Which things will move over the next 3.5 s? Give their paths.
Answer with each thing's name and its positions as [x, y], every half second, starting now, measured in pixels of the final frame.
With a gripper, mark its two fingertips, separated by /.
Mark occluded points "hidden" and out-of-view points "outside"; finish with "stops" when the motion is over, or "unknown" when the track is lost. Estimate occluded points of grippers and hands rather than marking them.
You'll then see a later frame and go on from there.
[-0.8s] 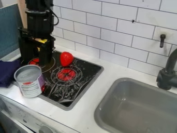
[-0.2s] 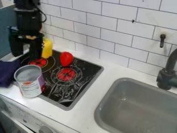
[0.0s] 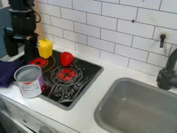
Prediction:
tin can with white and purple label: [30, 81] [30, 81] [30, 81] [30, 81] [30, 81] [38, 93] [51, 99] [49, 99]
black robot gripper: [13, 56]/[29, 61] [2, 53]/[10, 57] [0, 60]/[5, 64] [0, 69]/[8, 73] [0, 75]/[12, 80] [7, 85]/[20, 89] [19, 92]/[32, 96] [20, 84]/[36, 89]

